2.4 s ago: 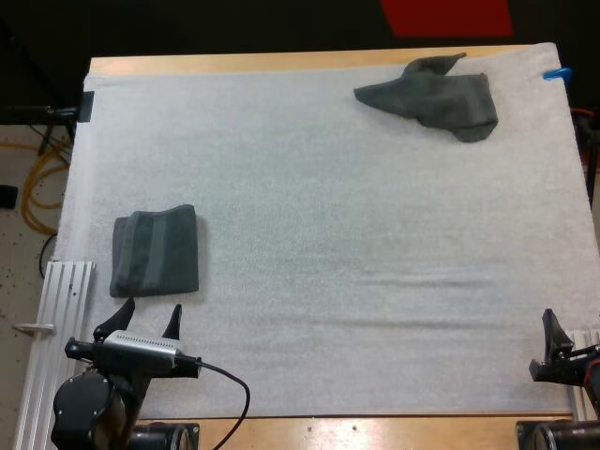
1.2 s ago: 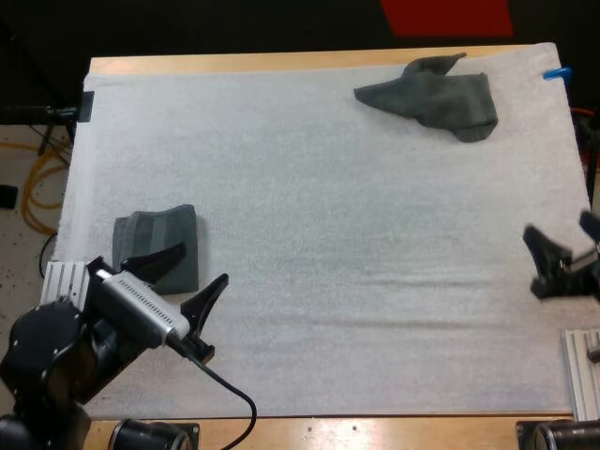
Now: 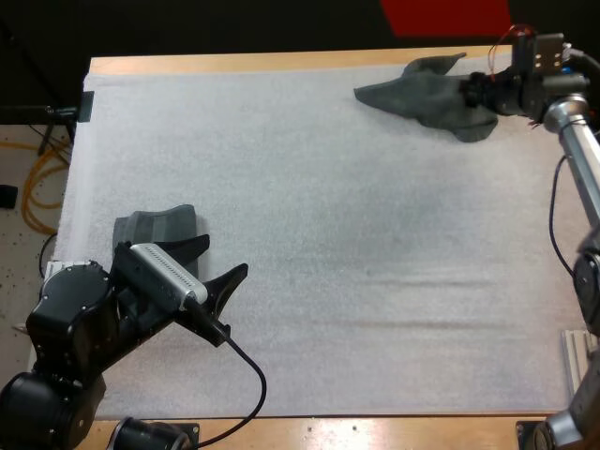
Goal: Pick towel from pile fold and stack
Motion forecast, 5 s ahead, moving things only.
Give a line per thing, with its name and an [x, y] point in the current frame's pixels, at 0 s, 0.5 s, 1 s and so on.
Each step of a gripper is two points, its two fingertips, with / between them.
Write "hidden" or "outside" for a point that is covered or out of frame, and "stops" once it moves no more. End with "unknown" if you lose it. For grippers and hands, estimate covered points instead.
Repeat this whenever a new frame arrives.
dark gray towel: [435, 98] [438, 98] [436, 100] [430, 124] [417, 154] [381, 213] [344, 229] [322, 199] stops
robot's left gripper: [210, 244]/[244, 267] [210, 244]/[244, 267] [210, 244]/[244, 267] [210, 244]/[244, 267] [210, 244]/[244, 267] [210, 244]/[244, 267] [214, 240]/[248, 262] [216, 239]/[249, 260] [215, 246]/[247, 269] [207, 277]/[241, 295] [207, 277]/[241, 295]
robot's right gripper: [475, 92]/[516, 86] [469, 118]/[507, 115] [483, 118]/[484, 118] [488, 35]/[489, 34] [444, 113]/[445, 112] [396, 206]/[397, 206] [329, 162]/[330, 162] [306, 145]/[337, 119] [364, 201]/[401, 167] [384, 260]/[413, 236] [380, 257]/[401, 243]

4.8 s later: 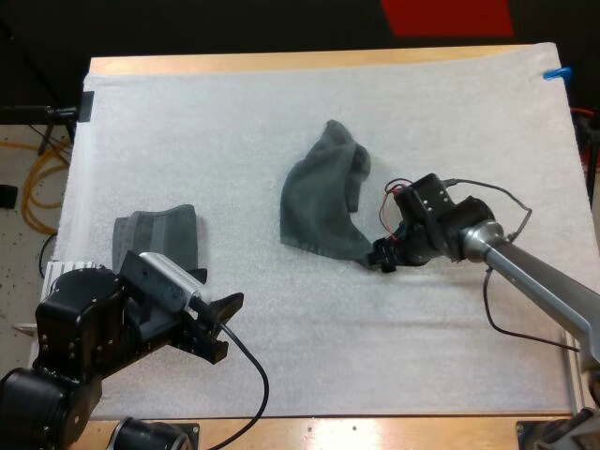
dark gray towel: [324, 197] [324, 197] [331, 200] [362, 219] [383, 240] [383, 240] [383, 240] [380, 237] [370, 228] [360, 220] [351, 259]
robot's left gripper: [208, 277]/[241, 295] [207, 276]/[241, 295] [208, 274]/[241, 294] [213, 263]/[246, 281] [253, 246]/[281, 267] [315, 251]/[341, 266] [339, 261]/[363, 268] [365, 275]/[384, 280] [379, 264]/[380, 264] [321, 180]/[321, 180] [299, 251]/[299, 251]
robot's right gripper: [382, 260]/[411, 240] [367, 251]/[384, 240] [377, 253]/[379, 252] [453, 278]/[453, 277] [472, 292]/[473, 291] [472, 292]/[473, 291] [472, 291]/[473, 291] [472, 291]/[473, 291] [478, 277]/[479, 277] [474, 180]/[475, 180] [452, 234]/[452, 233]

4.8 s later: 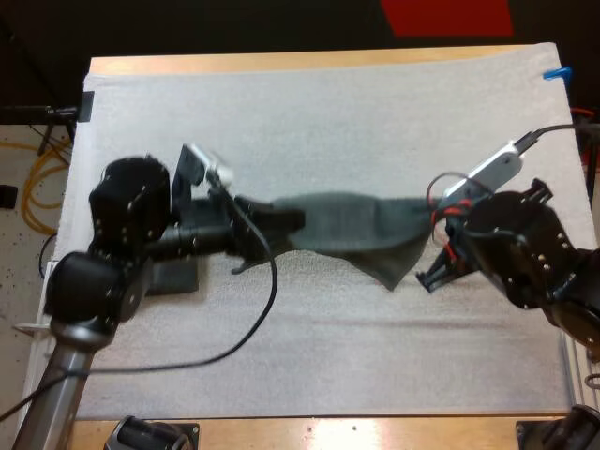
dark gray towel: [349, 232] [353, 299] [328, 281] [329, 273] [330, 265] stops
robot's left gripper: [305, 217]/[306, 217] [298, 272]/[298, 272] [284, 226]/[285, 226] [284, 198]/[284, 198] [278, 173]/[292, 168] [236, 175]/[260, 182] [195, 253]/[237, 267] [183, 296]/[226, 306] [183, 297]/[226, 306] [183, 297]/[226, 306] [186, 291]/[230, 302]
robot's right gripper: [448, 204]/[449, 203] [440, 269]/[440, 268] [399, 212]/[400, 212] [393, 202]/[394, 202] [378, 199]/[406, 169] [399, 180]/[430, 157] [438, 253]/[486, 230] [445, 337]/[489, 324] [400, 334]/[436, 332] [380, 328]/[408, 330] [395, 330]/[396, 330]

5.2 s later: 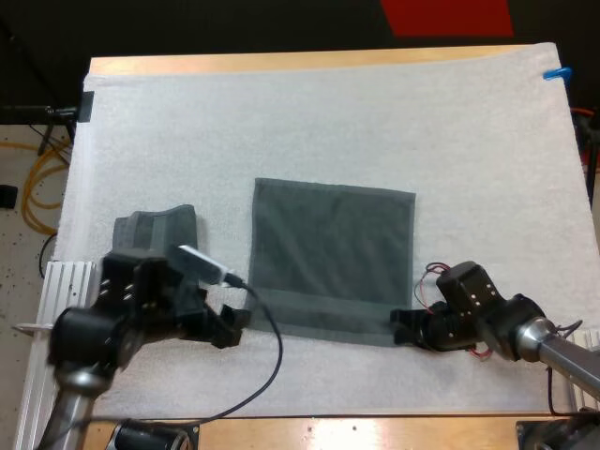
dark gray towel: [331, 262] [337, 267] [339, 268] [339, 268] [339, 277] [339, 291] [338, 277] [337, 260] stops
robot's left gripper: [208, 294]/[249, 307] [242, 305]/[278, 310] [257, 321]/[291, 320] [271, 321]/[301, 318] [281, 314]/[292, 313] [289, 356]/[290, 356] [292, 308]/[292, 307] [279, 251]/[280, 250] [269, 245]/[270, 245] [267, 242]/[277, 236] [248, 213]/[266, 214]
robot's right gripper: [402, 334]/[402, 334] [420, 340]/[420, 340] [420, 340]/[420, 339] [420, 340]/[420, 340] [420, 340]/[420, 340] [426, 336]/[426, 336] [402, 299]/[403, 300] [399, 244]/[400, 244] [402, 229]/[403, 229] [386, 211]/[410, 220] [395, 190]/[430, 184]

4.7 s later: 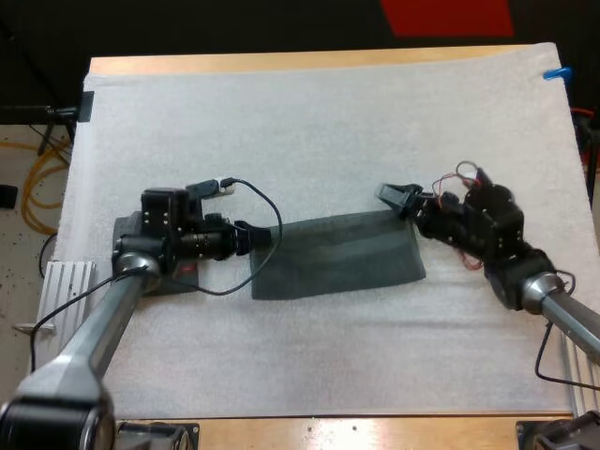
dark gray towel: [337, 256] [337, 256] [337, 256] [337, 256] [337, 256] [337, 256] [346, 255] [392, 250] [404, 251] [382, 255] [379, 255]
robot's left gripper: [265, 231]/[277, 226] [232, 228]/[258, 233] [212, 275]/[242, 282] [212, 275]/[242, 283] [213, 277]/[242, 283] [213, 279]/[242, 285] [213, 279]/[242, 285] [213, 279]/[242, 285] [214, 280]/[243, 286] stops
robot's right gripper: [383, 195]/[410, 198] [410, 201]/[451, 190] [454, 213]/[501, 195] [461, 216]/[497, 212] [417, 237]/[445, 233] [392, 240]/[417, 239] [405, 246]/[406, 246] [473, 238]/[474, 238] [444, 226]/[445, 225] [371, 251]/[372, 251] [361, 253]/[368, 252]

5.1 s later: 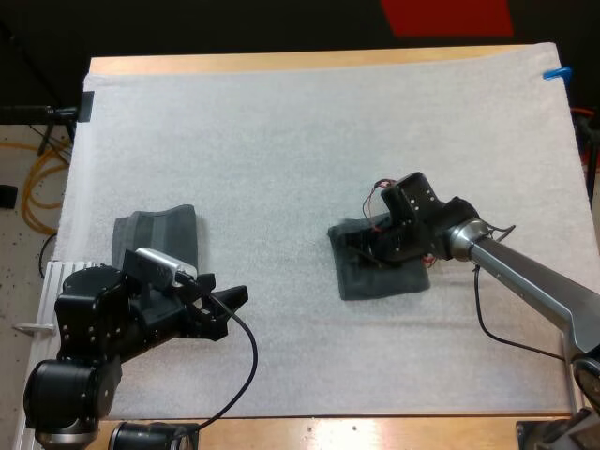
dark gray towel: [379, 255] [379, 255] [379, 255] [379, 255] [379, 255] [379, 255] [379, 255] [382, 256] [315, 232] [212, 226] [174, 233]
robot's left gripper: [217, 281]/[245, 288] [217, 281]/[245, 288] [217, 281]/[245, 288] [218, 269]/[245, 277] [251, 257]/[282, 257] [321, 264]/[354, 250] [341, 264]/[371, 243] [369, 273]/[401, 254] [364, 258]/[366, 257] [209, 217]/[210, 217] [155, 224]/[156, 224]
robot's right gripper: [352, 254]/[368, 251] [337, 251]/[364, 244] [319, 285]/[347, 277] [325, 253]/[353, 236] [394, 241]/[430, 213] [423, 265]/[461, 237] stops

